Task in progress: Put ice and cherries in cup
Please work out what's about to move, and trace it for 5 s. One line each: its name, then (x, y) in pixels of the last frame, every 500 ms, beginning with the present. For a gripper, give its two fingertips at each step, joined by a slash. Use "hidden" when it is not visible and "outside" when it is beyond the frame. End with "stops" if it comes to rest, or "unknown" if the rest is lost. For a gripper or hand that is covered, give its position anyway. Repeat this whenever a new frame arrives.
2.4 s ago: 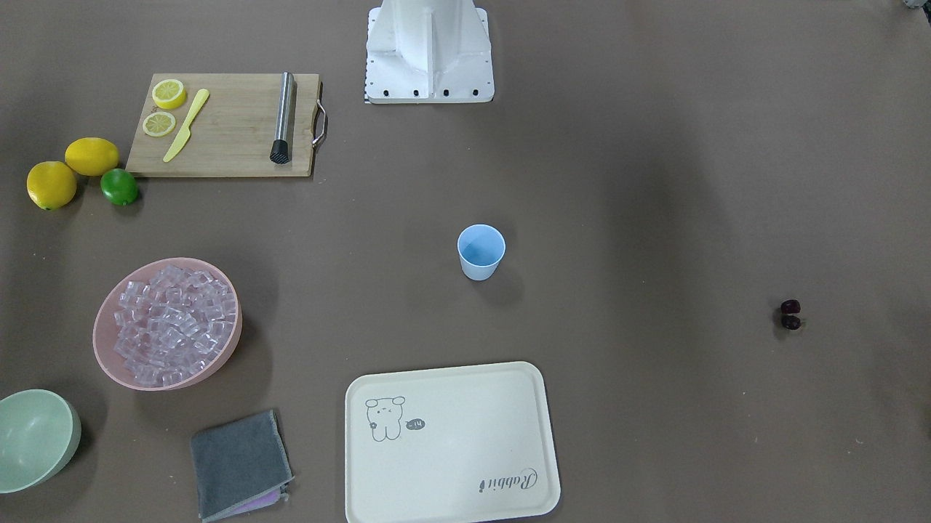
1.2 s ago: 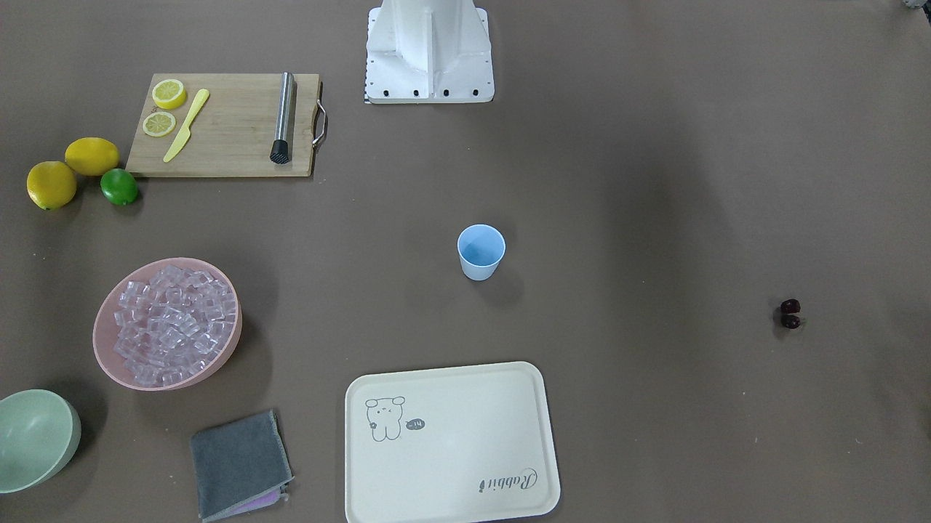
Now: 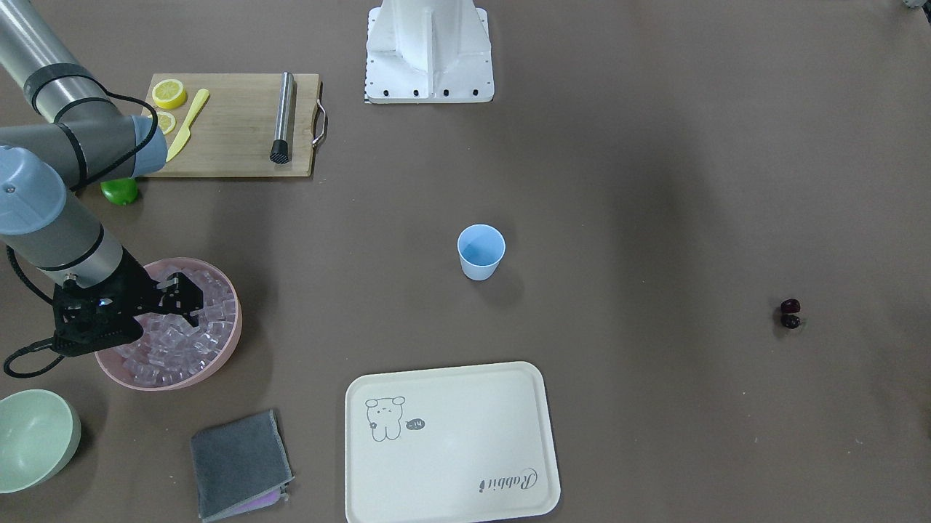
clear ice cube: (170, 325) (170, 325) (170, 325) (166, 322) (160, 319) (152, 314) (270, 280) (380, 254) (477, 242) hidden hidden
robot's right gripper: (195, 323)/(135, 339) (203, 323)/(146, 338) (194, 324)/(147, 336) (179, 329)/(159, 333) (175, 325)/(158, 328) (169, 320)/(151, 323) (267, 300)/(250, 302) (430, 246)/(414, 248) (494, 252)/(478, 253) (495, 255)/(475, 257) (492, 256)/(439, 262)

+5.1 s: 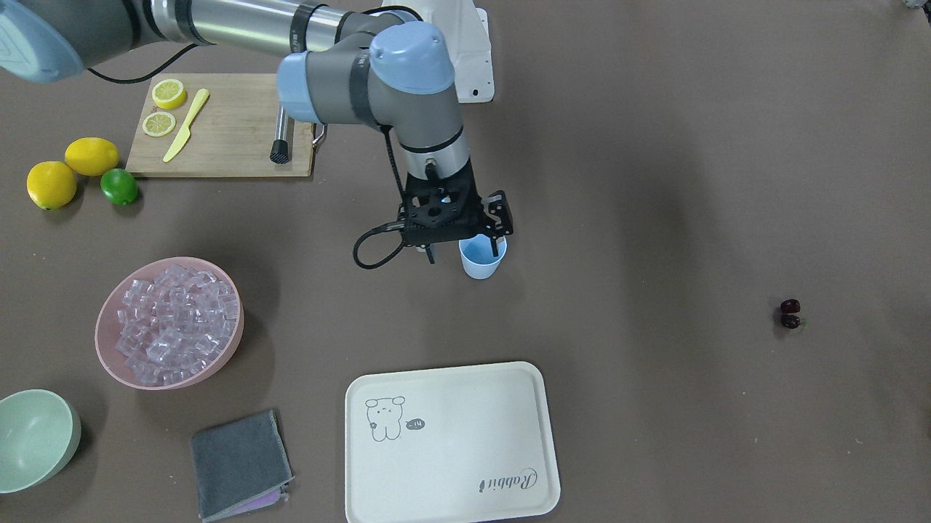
robot's right gripper: (458, 264)/(400, 272) (259, 310)/(196, 327) (202, 318)/(137, 339) (199, 313)/(137, 335) (200, 315)/(138, 339) (198, 321)/(139, 344) (196, 325)/(143, 345) (195, 327)/(147, 345) (191, 330)/(156, 343) (184, 333)/(167, 339) (202, 314)/(185, 321)

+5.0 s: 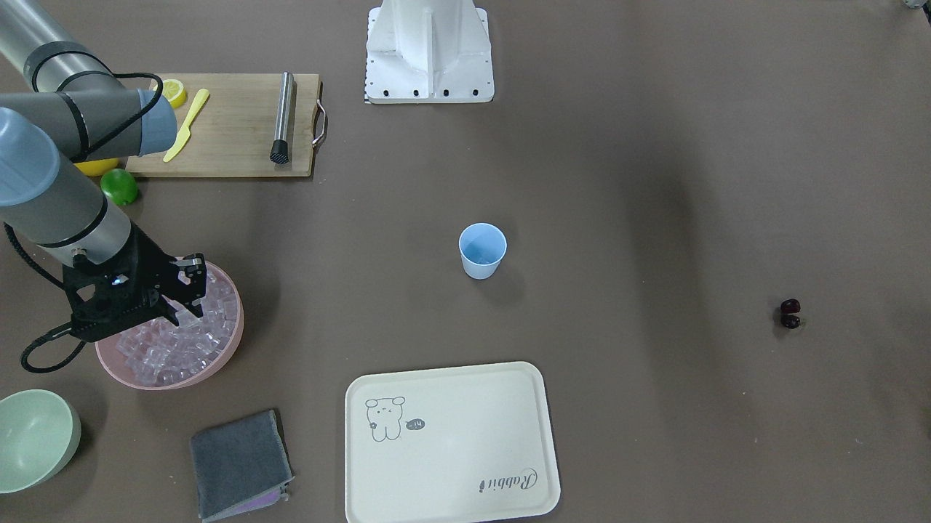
clear ice cube: (188, 318) (355, 274) (431, 251) (482, 235) hidden hidden hidden hidden hidden hidden hidden
robot's left gripper: outside outside outside outside/(929, 263) outside/(929, 262) outside/(927, 262) outside/(924, 260) stops
robot's right gripper: (201, 314)/(184, 321) (365, 271)/(349, 276) (471, 240)/(456, 244) (489, 235)/(475, 238) (496, 234)/(472, 240) (461, 233)/(399, 244) (248, 301)/(176, 299) (157, 358)/(91, 350) (163, 351)/(104, 347) (197, 338)/(139, 337) (193, 340)/(142, 340)

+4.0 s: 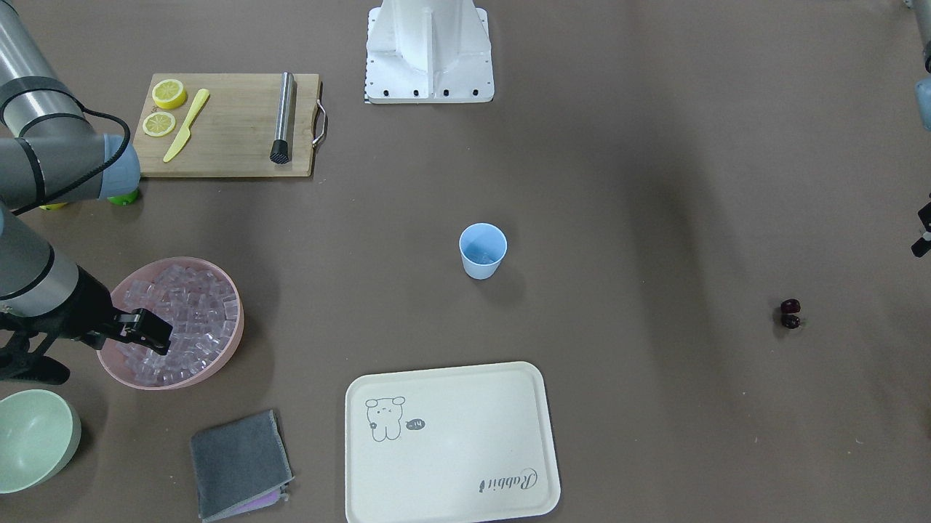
clear ice cube: (159, 352) (159, 352) (159, 352) (159, 352) (159, 352) (159, 352) (227, 331) (321, 303) (414, 274) (480, 254) (488, 246)
robot's left gripper: outside/(921, 255) outside/(922, 254) outside/(923, 256) outside/(922, 257) outside/(921, 259) outside/(921, 259) outside/(916, 260) (927, 298)/(865, 274) (857, 322)/(800, 294) (849, 323)/(793, 296) (848, 322)/(792, 295)
robot's right gripper: (166, 350)/(107, 346) (197, 338)/(139, 337) (193, 340)/(142, 340) (185, 346)/(144, 345) (179, 350)/(145, 349) (172, 351)/(156, 351) (181, 350)/(165, 350) (279, 317)/(263, 319) (444, 262)/(428, 265) (499, 247)/(484, 249) (498, 238)/(484, 240)

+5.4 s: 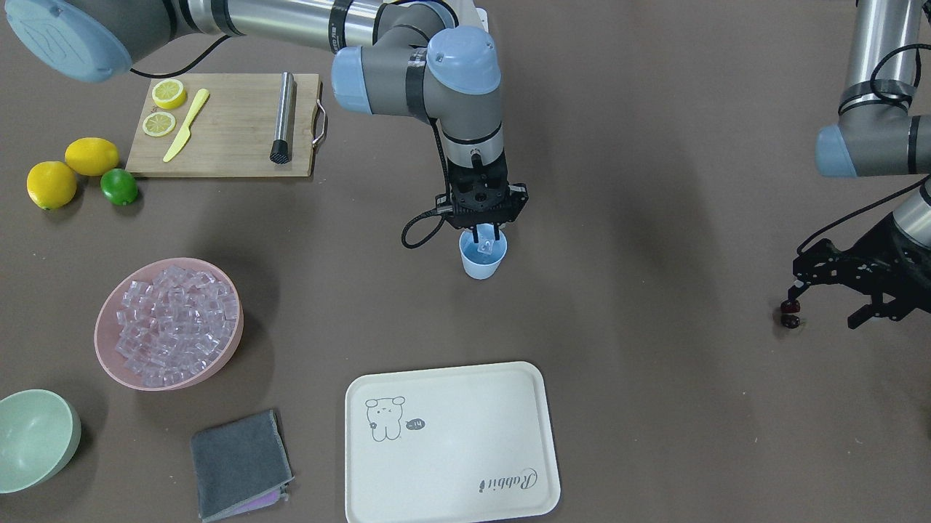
pair of dark cherries: (790, 314) (790, 314) (790, 314) (790, 314) (787, 314) (763, 315) (739, 315) (617, 276) (511, 243) (499, 246) (487, 250)
robot's left gripper: (849, 322)/(793, 295) (848, 319)/(794, 294) (836, 315)/(786, 293) (824, 313)/(775, 292) (803, 309)/(768, 294) (791, 309)/(782, 305) (752, 307)/(741, 303) (594, 252)/(585, 248) (506, 227)/(497, 222) (482, 216)/(473, 211) (491, 220)/(469, 209)
robot's right gripper: (496, 238)/(479, 240) (498, 244)/(452, 250) (394, 254)/(332, 262) (256, 251)/(191, 265) (228, 242)/(162, 256) (186, 233)/(119, 248) (156, 231)/(89, 246) (98, 236)/(29, 253) outside outside outside

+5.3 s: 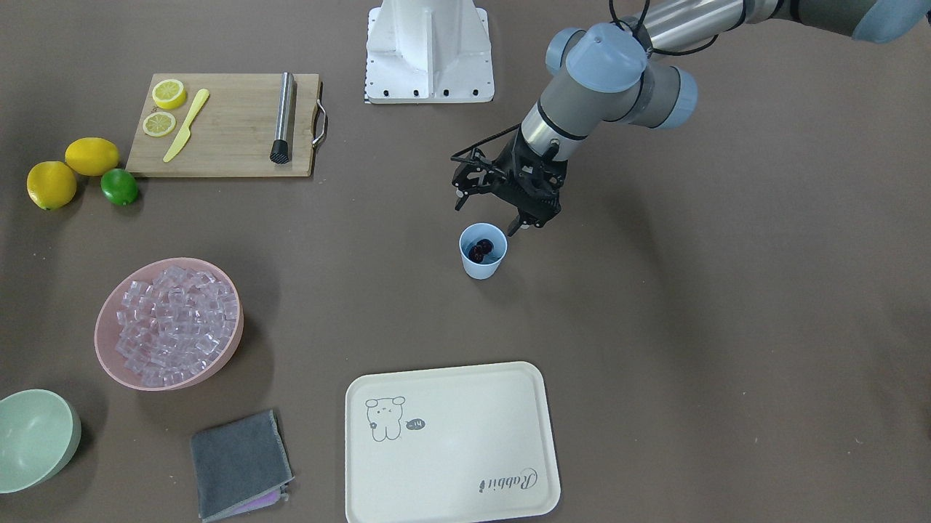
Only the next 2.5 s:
robot's left gripper: (508, 226)/(469, 206) (648, 269)/(598, 249) (903, 280)/(844, 258) outside outside outside

